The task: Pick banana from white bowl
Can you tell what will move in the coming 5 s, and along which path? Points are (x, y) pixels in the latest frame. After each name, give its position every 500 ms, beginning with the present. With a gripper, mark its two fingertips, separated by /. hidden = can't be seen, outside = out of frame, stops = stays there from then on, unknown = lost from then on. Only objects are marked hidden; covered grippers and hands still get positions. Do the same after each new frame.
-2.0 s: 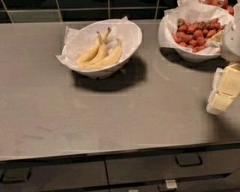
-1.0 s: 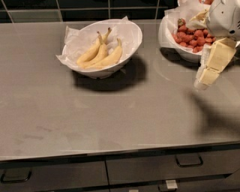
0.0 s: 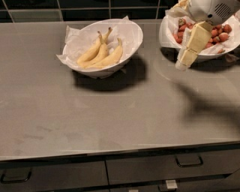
robot gripper: (180, 67)/(169, 13) (167, 58)/(154, 8) (155, 51)/(141, 2) (144, 51)/(130, 3) (133, 47)/(118, 2) (130, 45)/(116, 2) (126, 43)/(114, 1) (120, 48)/(108, 11) (113, 52)/(102, 22) (113, 56)/(102, 28) (112, 60)/(101, 34)

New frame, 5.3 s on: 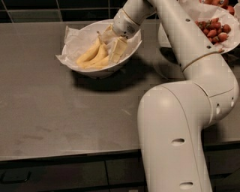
robot gripper: (112, 63)/(101, 38) (115, 64)/(106, 42) (117, 66)/(107, 47) (118, 66)/(106, 46) (117, 63)/(105, 40) (115, 62)/(105, 34) (114, 62)/(104, 34) (115, 63)/(104, 40) (117, 64)/(105, 46) (113, 64)/(105, 47) (109, 66)/(104, 50)

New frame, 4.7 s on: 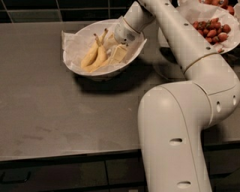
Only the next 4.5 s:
yellow banana: (109, 60) (107, 62) (107, 63) (107, 63) (106, 65) (107, 66) (109, 65) (109, 59) (107, 46) (111, 43)
curved yellow banana: (99, 59) (96, 61) (93, 64) (93, 64) stops
dark-stemmed yellow banana: (93, 53) (91, 54) (91, 55) (92, 55) (94, 55) (96, 56) stops
robot gripper: (112, 64)/(105, 47) (109, 66)/(104, 51) (109, 68)/(104, 55) (109, 68)/(104, 56) (108, 69)/(104, 59) (112, 69)/(108, 60) (115, 68)/(112, 59) (116, 59)/(113, 49) (117, 44)/(113, 35) (121, 42)/(118, 31)

